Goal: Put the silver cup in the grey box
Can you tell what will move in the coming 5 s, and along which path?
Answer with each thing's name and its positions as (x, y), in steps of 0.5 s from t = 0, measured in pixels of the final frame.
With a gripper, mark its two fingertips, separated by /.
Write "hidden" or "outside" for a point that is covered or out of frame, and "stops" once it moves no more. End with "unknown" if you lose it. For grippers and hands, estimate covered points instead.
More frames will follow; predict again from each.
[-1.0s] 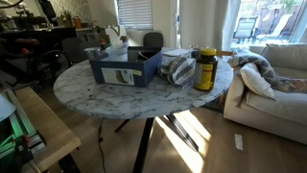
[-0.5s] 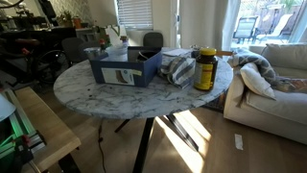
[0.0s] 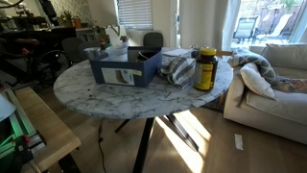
silver cup: (94, 58) (94, 58) (94, 58) (94, 58) (94, 56) (91, 52) (88, 47) (89, 33) (102, 10) (114, 15) (122, 40)
gripper: (58, 26)/(54, 23) (77, 25)/(76, 22) (82, 31)/(81, 28) (88, 42)/(87, 37) (95, 51)/(91, 46) (96, 54)/(94, 51) (91, 52)/(91, 52) (85, 26)/(84, 26) outside (103, 5)/(104, 5) (112, 38)/(113, 37)

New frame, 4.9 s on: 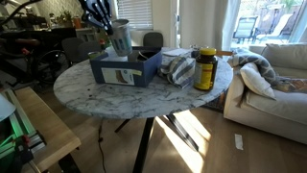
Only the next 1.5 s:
silver cup: (121, 38) (129, 55) (134, 61) (139, 67)
gripper: (112, 36)/(112, 35) (122, 50)/(123, 49) (132, 62)/(132, 62) (134, 59)/(139, 56)

